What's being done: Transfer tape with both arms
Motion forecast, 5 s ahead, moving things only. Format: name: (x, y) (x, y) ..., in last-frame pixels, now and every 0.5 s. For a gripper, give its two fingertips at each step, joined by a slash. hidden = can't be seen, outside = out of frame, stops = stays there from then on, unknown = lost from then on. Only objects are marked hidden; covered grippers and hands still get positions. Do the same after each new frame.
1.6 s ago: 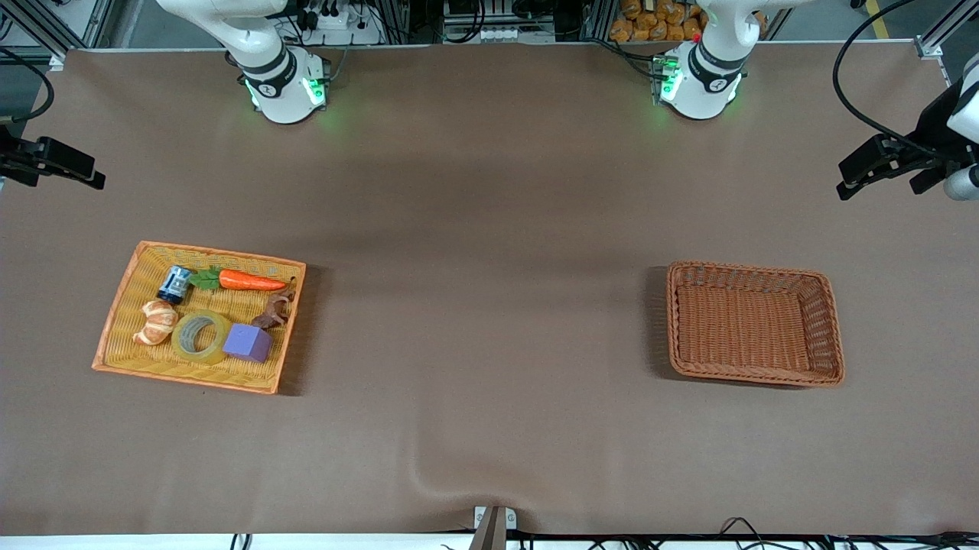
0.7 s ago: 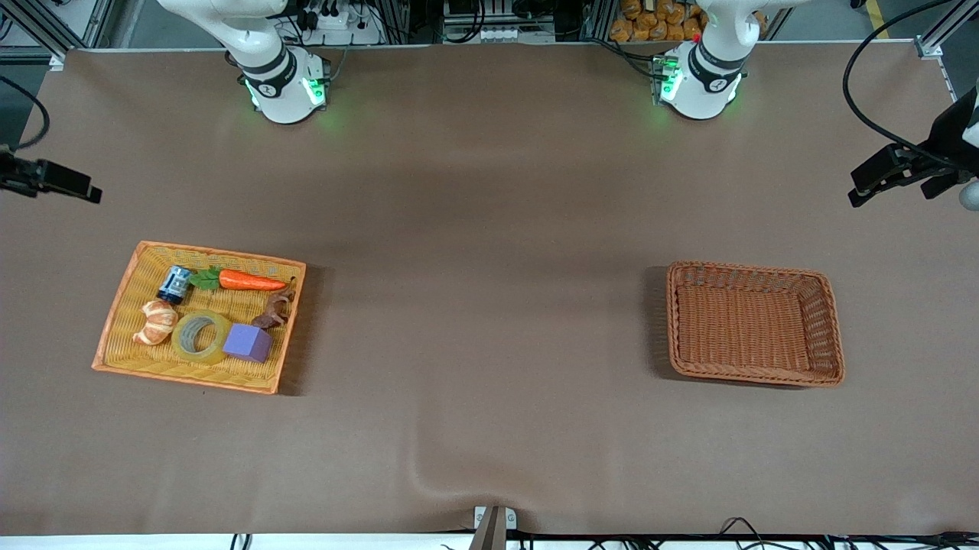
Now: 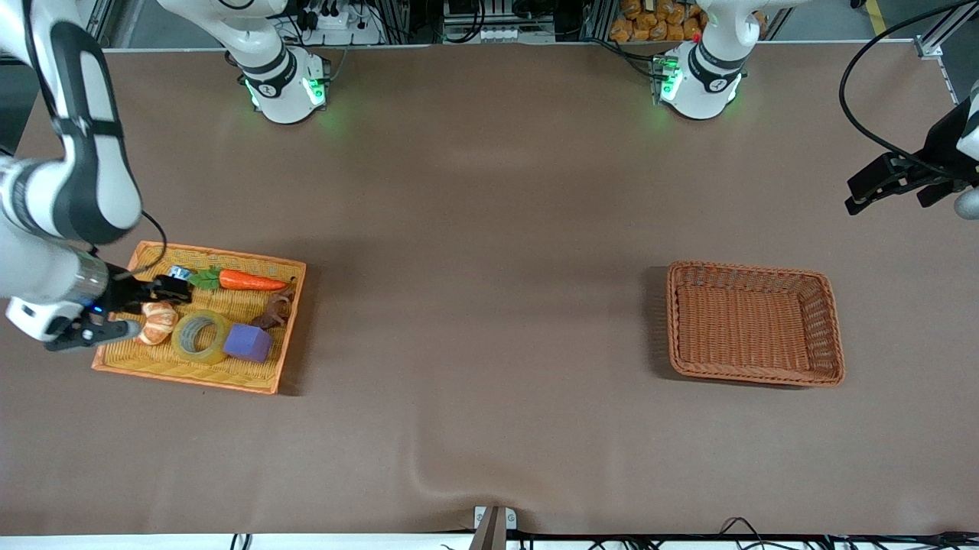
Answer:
yellow tape roll: (200, 336) (200, 336) (200, 337) (198, 340) (187, 327) (346, 289) (462, 293) (502, 293) stops
robot's left gripper: (852, 210)/(917, 202) (845, 212)/(910, 204) (844, 211)/(909, 204) (838, 214)/(902, 206) (835, 216)/(899, 209) (834, 221)/(898, 215) (833, 232)/(896, 225) (831, 255)/(892, 247) (721, 295)/(771, 280) (601, 285)/(647, 270) (550, 282)/(591, 268)
robot's right gripper: (142, 310)/(188, 299) (190, 338)/(227, 315) (202, 337)/(232, 314) (209, 330)/(217, 324) (193, 311)/(201, 303) (352, 283)/(362, 279) (483, 286)/(493, 285) (501, 294)/(525, 292) (362, 311)/(412, 307) (246, 278)/(300, 277) (105, 243)/(163, 237)

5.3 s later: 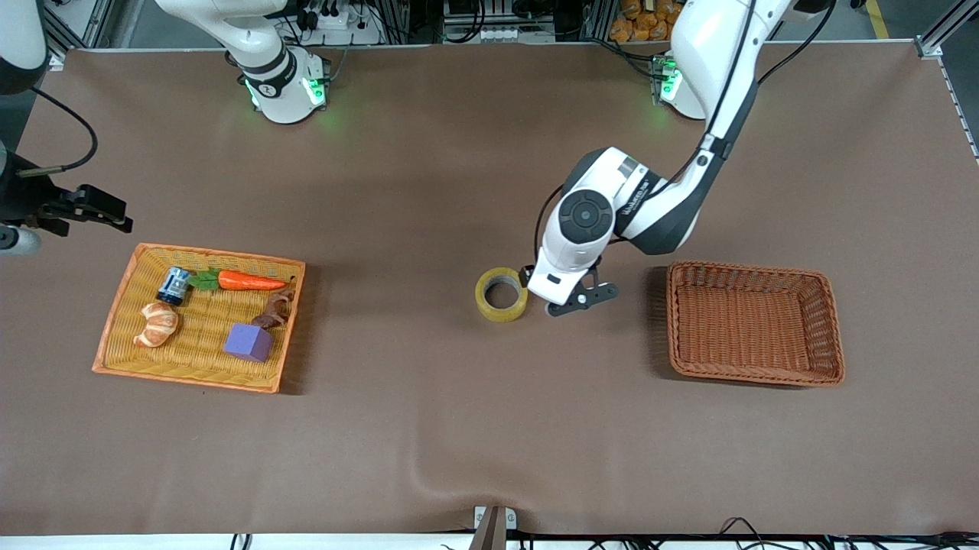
yellow tape roll: (502, 293) (501, 294) (498, 296) (504, 305) (563, 322) (638, 327) (728, 321) (750, 319) stops
robot's left gripper: (534, 282)/(575, 269) (503, 301)/(542, 290) (502, 296)/(533, 288) (512, 300)/(520, 298) (553, 328)/(563, 325) (701, 320)/(712, 317) (777, 317)/(787, 315) (770, 315)/(781, 313) (775, 327)/(810, 320) (847, 306)/(901, 295) (893, 240)/(960, 227)
robot's right gripper: (69, 230)/(127, 227) (56, 223)/(113, 222) (43, 226)/(103, 226) (36, 227)/(99, 225) (43, 226)/(104, 224) (48, 228)/(108, 226) (52, 229)/(112, 226) (47, 229)/(108, 227) (50, 229)/(107, 231) (47, 231)/(103, 234) (26, 228)/(85, 231)

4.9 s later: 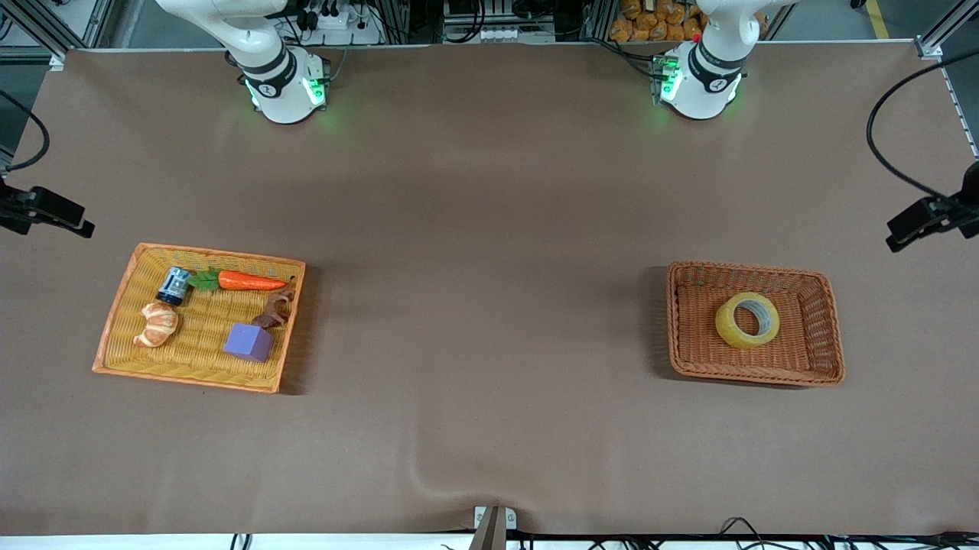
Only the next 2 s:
robot's left gripper: (894, 246)/(960, 232) (885, 228)/(951, 216) (868, 214)/(935, 204) (854, 208)/(920, 200) (843, 201)/(908, 194)
robot's right gripper: (30, 229)/(88, 232) (16, 222)/(77, 224) outside/(59, 203) (3, 196)/(67, 198) (5, 194)/(70, 196)

